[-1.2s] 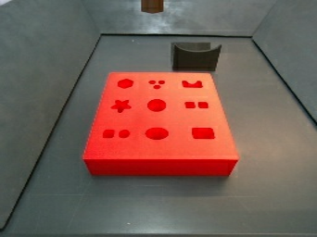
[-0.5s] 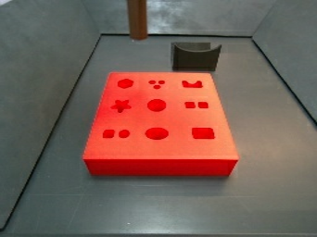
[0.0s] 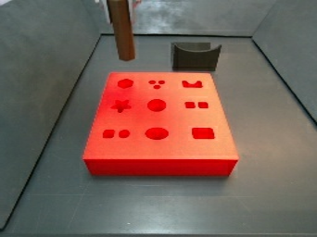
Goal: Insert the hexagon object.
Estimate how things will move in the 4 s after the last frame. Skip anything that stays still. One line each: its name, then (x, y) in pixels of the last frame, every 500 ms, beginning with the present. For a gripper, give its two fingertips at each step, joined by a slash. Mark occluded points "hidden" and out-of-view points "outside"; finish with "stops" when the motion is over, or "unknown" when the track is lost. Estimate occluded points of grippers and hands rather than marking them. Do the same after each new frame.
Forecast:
brown hexagonal peg: (123, 30) (122, 49) (119, 58) (120, 61) (123, 61) (124, 68) (123, 76) (127, 80) (130, 81)
gripper: (132, 22)/(110, 23) (131, 44)/(112, 43) (128, 53)/(109, 52) (129, 56)/(110, 56) (132, 57)/(113, 56) (133, 65)/(114, 64) (131, 73)/(113, 72) (137, 76)/(119, 75) (140, 80)/(121, 80)

